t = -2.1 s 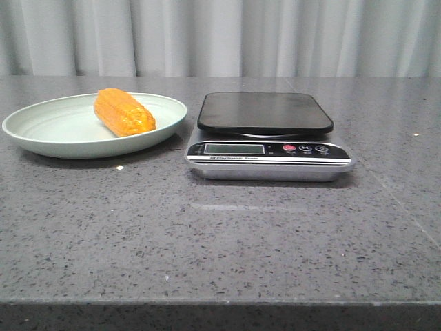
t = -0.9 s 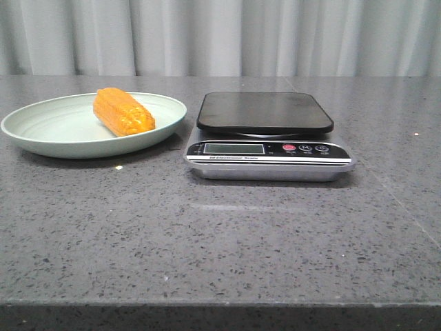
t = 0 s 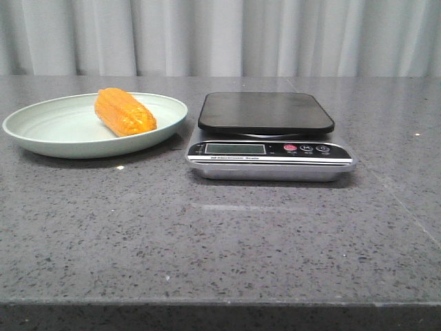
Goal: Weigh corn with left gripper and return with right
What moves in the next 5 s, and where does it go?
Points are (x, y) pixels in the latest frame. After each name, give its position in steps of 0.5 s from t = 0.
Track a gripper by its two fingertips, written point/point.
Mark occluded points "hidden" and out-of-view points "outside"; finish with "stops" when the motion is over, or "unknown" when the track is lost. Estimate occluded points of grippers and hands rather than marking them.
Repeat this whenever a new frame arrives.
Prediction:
orange corn cob: (124, 112) (124, 112) (124, 112) (123, 112) (114, 113) (108, 114) (127, 98) (217, 74) (258, 88) (261, 88) (262, 88)
left gripper: outside outside (53, 39)/(124, 19) (91, 96)/(164, 86) (71, 105)/(140, 99) (73, 120)/(131, 116) (108, 113)/(155, 112) (199, 86)/(244, 86) (236, 103)/(287, 102) (235, 103)/(291, 103) outside

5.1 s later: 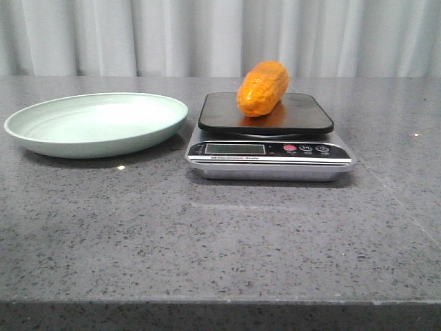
orange corn cob: (263, 88) (263, 88) (263, 88) (263, 88) (263, 88) (263, 88) (263, 88) (263, 88) (263, 88) (263, 88) (236, 93)
right gripper: outside outside outside outside outside outside outside outside (242, 23)/(289, 34) (240, 47)/(292, 56) (211, 74)/(267, 80)

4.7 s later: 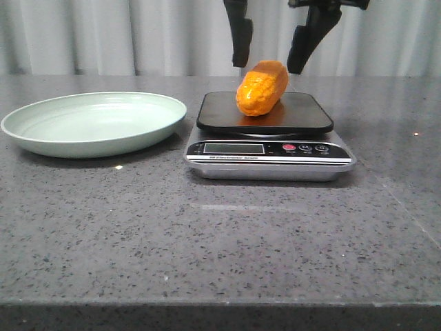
orange corn cob: (263, 88) (211, 97) (160, 105) (123, 112) (127, 113) stops
right gripper: (239, 66)/(294, 72) (186, 81)/(242, 87) (133, 96)/(189, 102) (95, 91)/(150, 99) (139, 28)/(193, 38) (272, 0)/(326, 3) (371, 0)/(427, 3) outside outside outside outside

